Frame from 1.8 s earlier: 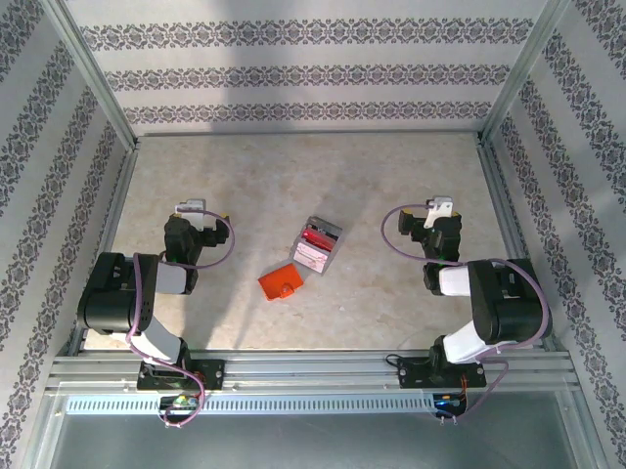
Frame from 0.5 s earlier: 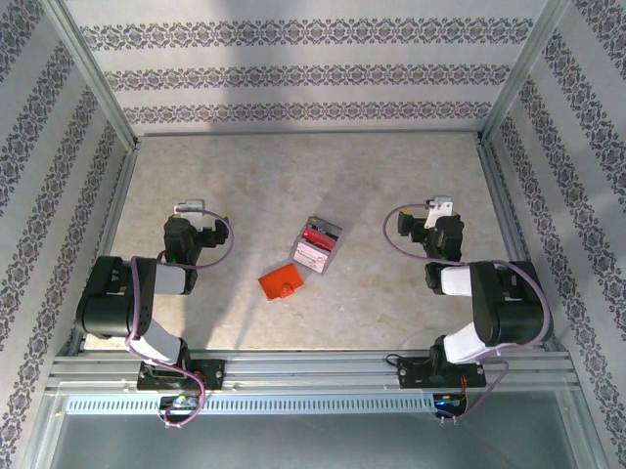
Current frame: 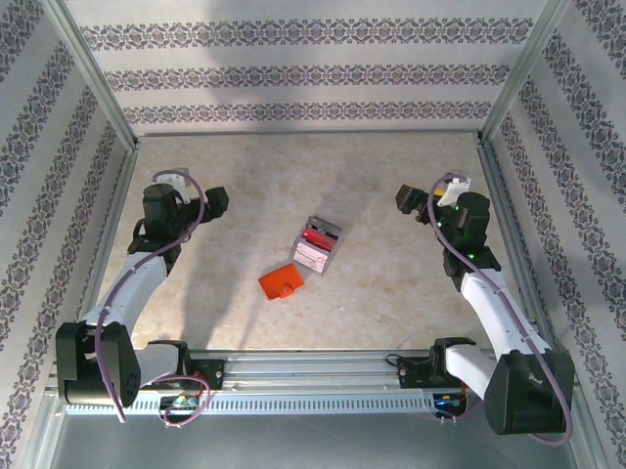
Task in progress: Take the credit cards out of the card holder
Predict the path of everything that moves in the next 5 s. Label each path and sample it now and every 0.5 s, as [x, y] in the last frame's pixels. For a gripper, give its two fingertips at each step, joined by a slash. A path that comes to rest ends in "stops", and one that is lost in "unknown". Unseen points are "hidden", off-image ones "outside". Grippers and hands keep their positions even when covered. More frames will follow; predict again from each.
orange card holder: [281, 282] [281, 282] [281, 282] [282, 282] [289, 285] [297, 288] [300, 264] [302, 233] [304, 209] [306, 208] [314, 199]
robot's left gripper: [190, 197]/[221, 191] [237, 267]/[257, 254] [259, 269]/[281, 261] [268, 276]/[286, 274] [276, 288]/[289, 289] [287, 290]/[289, 290] [280, 249]/[281, 249] [290, 221]/[290, 221] [293, 217]/[293, 217] [292, 216]/[293, 216] [265, 212]/[283, 216]
robot's right gripper: [403, 186]/[432, 192] [332, 247]/[353, 253] [324, 277]/[348, 284] [328, 276]/[352, 282] [331, 277]/[356, 282] [336, 277]/[361, 282] [338, 248]/[351, 250] [322, 233]/[328, 227] [317, 233]/[322, 228] [314, 226]/[316, 225] [331, 215]/[331, 215]

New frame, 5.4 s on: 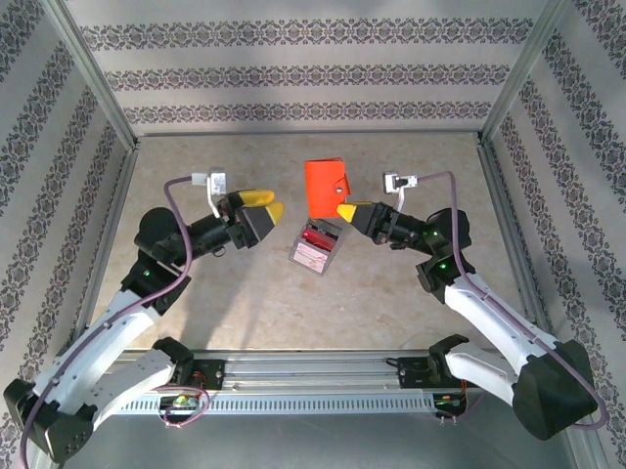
orange card holder: [327, 188] [315, 191] [305, 196] [299, 203] [293, 211] [291, 215] [294, 214] [295, 215] stops
robot's left gripper: [274, 194]/[282, 206] [296, 196]/[300, 203] [297, 196]/[298, 198] [290, 200]/[291, 200] [275, 212]/[277, 213] [284, 218]/[286, 218] [288, 216]/[289, 216] [289, 216]/[290, 216] [288, 217]/[290, 217] [289, 220]/[291, 220] [287, 215]/[288, 215]
robot's right gripper: [339, 209]/[339, 209] [324, 214]/[324, 214] [321, 215]/[321, 215] [331, 215]/[329, 212] [332, 211]/[347, 208] [305, 220]/[320, 217] [295, 217]/[311, 214] [303, 214]/[313, 212] [308, 214]/[308, 214] [326, 216]/[336, 215] [328, 222]/[341, 215]

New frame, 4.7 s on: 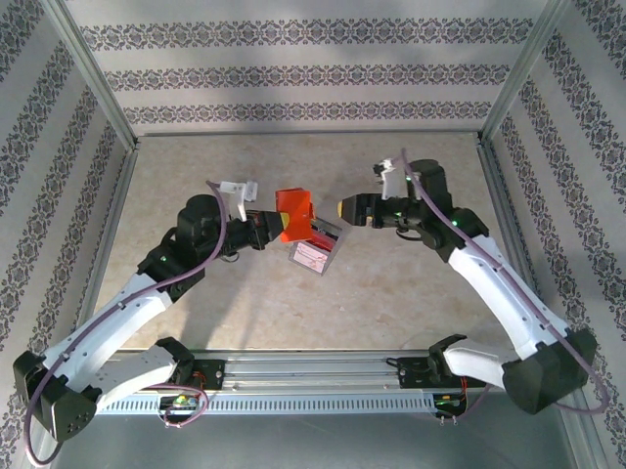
orange card holder: [294, 215] [301, 210] [304, 209] [306, 207] [306, 203] [313, 200] [327, 212] [334, 225] [330, 227] [327, 226] [322, 227]
robot's left gripper: [286, 217]/[288, 217] [292, 212]/[293, 212] [297, 212]/[297, 212] [298, 210]/[298, 210] [298, 205]/[298, 205] [299, 209]/[301, 211] [267, 222]/[285, 222] [287, 239]/[310, 242] [312, 238]/[336, 244] [315, 235]/[336, 238] [308, 232]/[329, 235]
robot's right gripper: [338, 208]/[354, 208] [327, 224]/[336, 218] [326, 225]/[328, 222] [325, 223]/[326, 220] [324, 218]/[324, 217] [327, 218]/[327, 218] [343, 224]/[343, 224] [349, 240]/[349, 240] [341, 242]/[341, 242] [337, 239]/[337, 239] [334, 239]/[334, 239]

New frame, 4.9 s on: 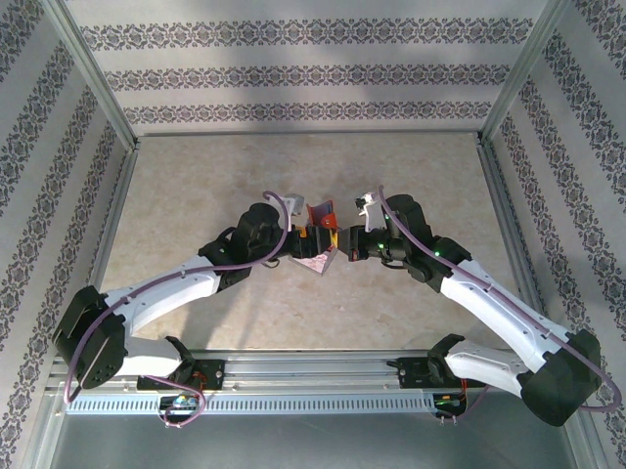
robot's left gripper: [310, 232]/[331, 235] [289, 234]/[311, 236] [277, 232]/[302, 235] [295, 237]/[311, 237] [305, 232]/[307, 232] [309, 231]/[310, 231] [315, 231]/[316, 231] [305, 226]/[312, 226] [295, 225]/[307, 225] [309, 230]/[310, 230] [298, 230]/[298, 230]
robot's right gripper: [334, 238]/[334, 238] [339, 239]/[339, 239] [340, 239]/[340, 239] [337, 238]/[337, 238] [338, 238]/[341, 238] [338, 239]/[351, 237] [329, 241]/[340, 239] [338, 239]/[339, 239] [338, 238]/[339, 238] [338, 238]/[343, 237] [351, 237]/[359, 237]

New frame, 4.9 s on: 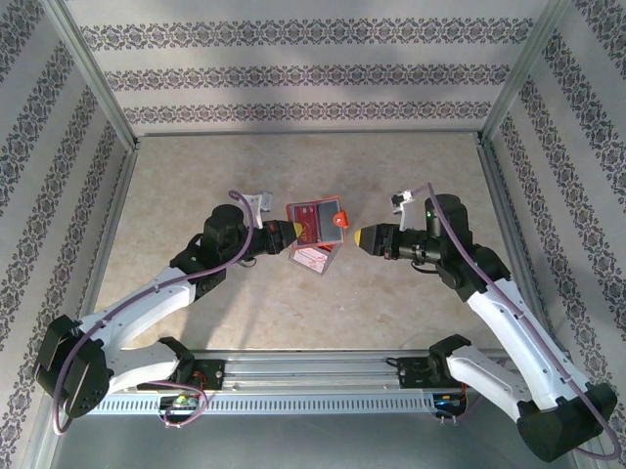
robot's right gripper: [355, 236]/[365, 236] [312, 239]/[322, 238] [332, 225]/[344, 226] [331, 228]/[344, 228] [317, 241]/[331, 241] [326, 240]/[340, 240] [327, 239]/[342, 239] [323, 239]/[337, 239] [329, 239]/[343, 239] [326, 239]/[340, 239] [314, 237]/[327, 238]

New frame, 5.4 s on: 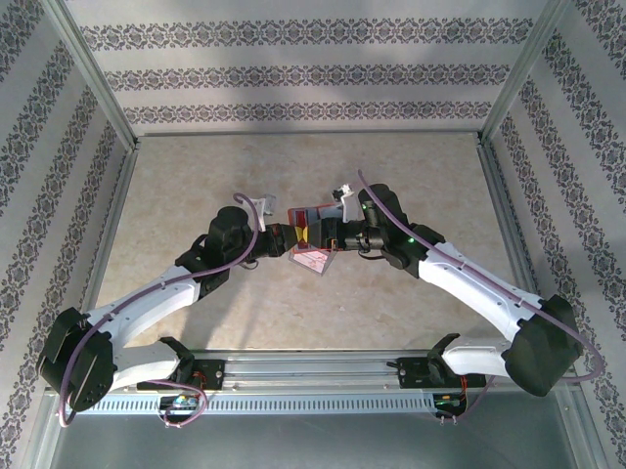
orange card holder: [316, 228] [323, 230] [327, 230] [329, 230] [328, 230] [329, 229] [331, 229] [327, 218] [318, 215] [293, 217] [260, 239]
robot's left gripper: [301, 232]/[301, 232] [305, 234]/[306, 234] [309, 233]/[309, 233] [309, 233]/[310, 233] [309, 233]/[310, 233] [309, 233]/[310, 233] [292, 223]/[300, 222] [287, 225]/[297, 222] [299, 223]/[302, 222] [283, 225]/[283, 225] [242, 251]/[242, 251]
robot's right gripper: [304, 234]/[315, 235] [316, 235]/[324, 235] [341, 233]/[350, 234] [369, 229]/[385, 232] [347, 242]/[360, 245] [346, 238]/[348, 239] [348, 237]/[348, 237] [345, 230]/[345, 230] [337, 226]/[337, 226] [336, 238]/[341, 240] [314, 283]/[326, 287]

